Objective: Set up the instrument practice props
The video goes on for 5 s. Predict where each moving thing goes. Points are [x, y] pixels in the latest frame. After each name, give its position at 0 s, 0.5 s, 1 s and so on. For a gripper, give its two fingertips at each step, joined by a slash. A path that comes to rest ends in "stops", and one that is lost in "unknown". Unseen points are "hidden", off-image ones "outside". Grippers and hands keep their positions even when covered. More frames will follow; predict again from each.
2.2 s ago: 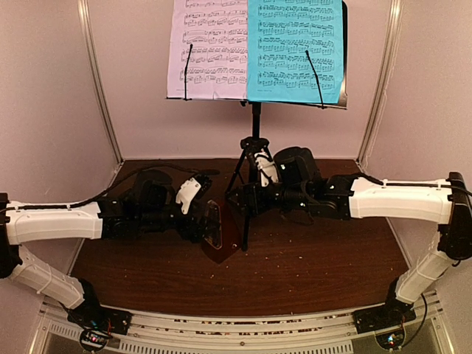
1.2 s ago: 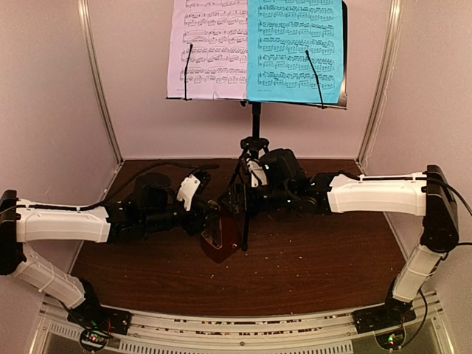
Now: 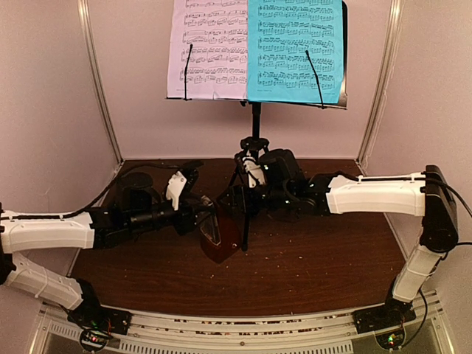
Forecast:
clear plastic metronome cover: [209, 223] [180, 221] [174, 223] [169, 226] stops
robot's left gripper: [205, 200]/[213, 209] [176, 199]/[186, 204] [174, 205]/[184, 208] [172, 210]/[182, 212] [167, 210]/[184, 214] [163, 204]/[177, 208] [181, 213]/[192, 218] [194, 208]/[205, 212] [199, 210]/[209, 215] [202, 208]/[212, 213] [205, 210]/[214, 215]

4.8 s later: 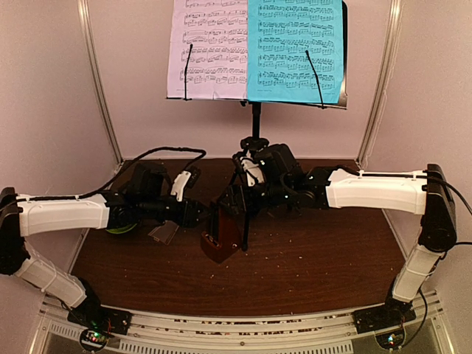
robot's left gripper: [204, 210]/[214, 214] [204, 210]/[214, 215] [195, 209]/[205, 213] [188, 216]/[198, 218] [184, 215]/[194, 218] [183, 217]/[193, 220] [185, 213]/[195, 216] stops
robot's right gripper: [218, 203]/[239, 199] [217, 203]/[238, 199] [219, 196]/[244, 191] [206, 208]/[236, 195] [207, 215]/[236, 203] [212, 212]/[234, 204] [215, 219]/[238, 208] [208, 216]/[233, 205] [214, 216]/[233, 207] [214, 221]/[234, 211] [208, 221]/[236, 205]

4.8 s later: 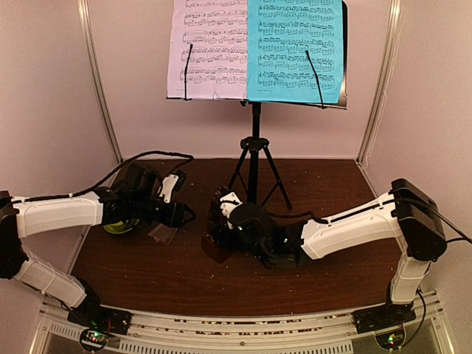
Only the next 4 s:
robot's left gripper: [185, 212]/[195, 216] [181, 212]/[194, 218] [188, 214]/[204, 225] [195, 209]/[212, 218] [178, 201]/[195, 204] [157, 183]/[173, 184] [141, 141]/[162, 141] [129, 142]/[154, 142] [119, 164]/[144, 162]
robot's right gripper: [210, 223]/[236, 210] [207, 214]/[238, 197] [225, 210]/[256, 193] [240, 212]/[272, 196] [242, 211]/[275, 196] [240, 203]/[274, 189] [251, 189]/[285, 177] [292, 168]/[325, 163] [328, 180]/[356, 184]

